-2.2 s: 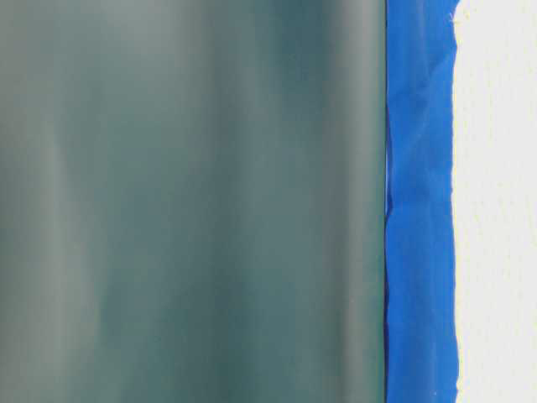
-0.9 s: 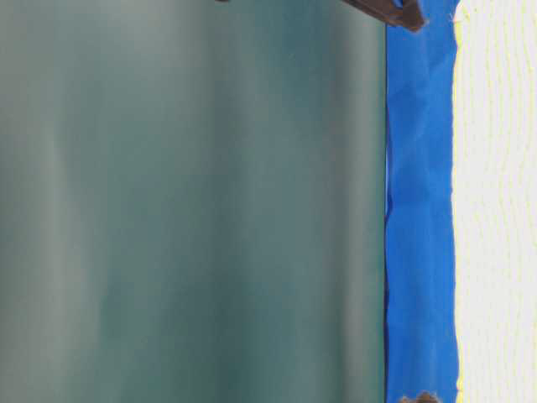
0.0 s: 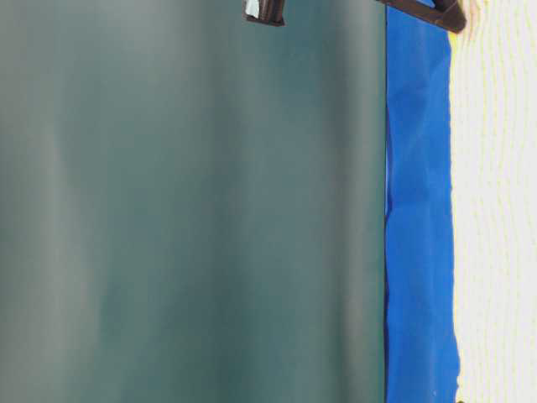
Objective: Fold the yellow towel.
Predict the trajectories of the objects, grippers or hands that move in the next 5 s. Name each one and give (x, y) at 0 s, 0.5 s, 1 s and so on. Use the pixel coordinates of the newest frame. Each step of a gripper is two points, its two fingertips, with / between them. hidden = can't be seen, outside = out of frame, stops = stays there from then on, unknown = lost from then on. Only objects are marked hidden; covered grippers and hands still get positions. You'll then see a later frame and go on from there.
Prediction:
yellow striped towel: (495, 201) (491, 200) (484, 199) (489, 195) (524, 191) (533, 188) (534, 185) (534, 185) (533, 185) (533, 185) (517, 193)
right gripper: (458, 32)/(464, 26) (426, 38)/(433, 32) (416, 32)/(423, 25) (423, 8)/(430, 3) outside outside outside outside outside outside outside

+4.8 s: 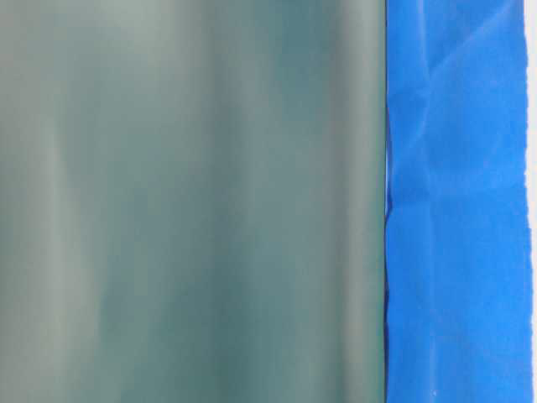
yellow striped towel: (532, 185) (497, 206) (472, 208) (467, 209) (462, 210) (475, 125) (479, 113) (479, 124) (480, 134) (481, 151) (482, 169)
left gripper: outside outside outside outside (460, 317)/(475, 329) (476, 81)/(495, 93) (495, 65)/(510, 76) (513, 116)/(522, 128) (532, 168)/(534, 179) (496, 193)/(506, 209) (443, 211)/(464, 232)
right gripper: outside outside outside outside (324, 128)/(330, 123) (317, 137)/(323, 132) (327, 152)/(333, 147) (343, 169)/(348, 164) (359, 186)/(364, 181) (353, 193)/(359, 189) (340, 197)/(349, 193)

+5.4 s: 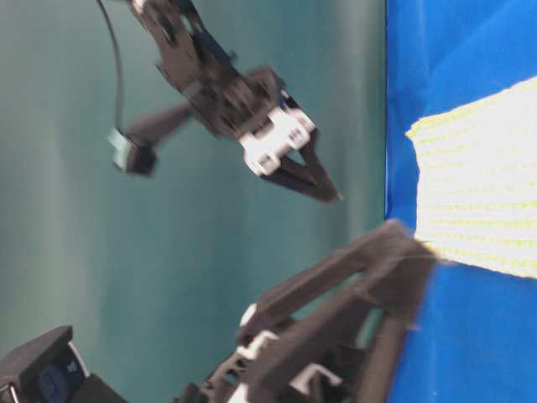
yellow striped towel: (482, 185) (482, 185) (482, 185) (482, 185) (482, 185) (479, 185) (471, 185) (471, 185) (497, 183) (511, 176) (513, 178)
left gripper: (398, 225)/(430, 252) (366, 242)/(396, 255) (348, 252)/(373, 254) (386, 233)/(398, 236) (426, 224)/(433, 228) (422, 225)/(429, 228) (404, 228)/(410, 231) (410, 235)/(417, 240) (491, 245)/(500, 251) (530, 277)/(535, 286) (534, 277)/(535, 288)
right gripper: (330, 201)/(340, 196) (315, 141)/(325, 135) (315, 100)/(326, 93) (377, 132)/(385, 127) (425, 143)/(431, 137) (419, 141)/(425, 135) (397, 144)/(403, 139) (396, 140)/(403, 135) (454, 118)/(462, 112) (511, 103)/(521, 94) (526, 89)/(530, 80)

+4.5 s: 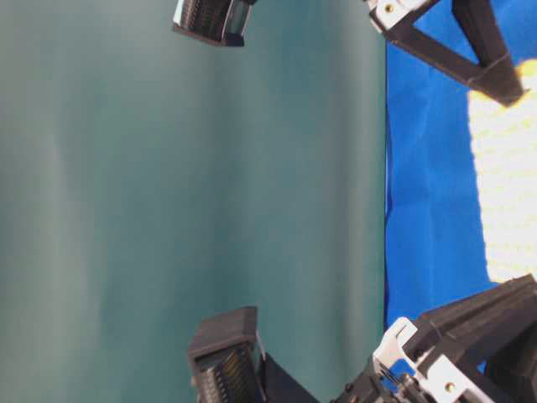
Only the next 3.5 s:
left gripper: (529, 277)/(535, 286) (534, 277)/(535, 288) (535, 275)/(535, 294) (481, 305)/(518, 341) outside outside outside outside
right gripper: (510, 104)/(521, 95) (525, 90)/(530, 80) (535, 82)/(535, 66) (467, 62)/(500, 32) outside outside outside outside

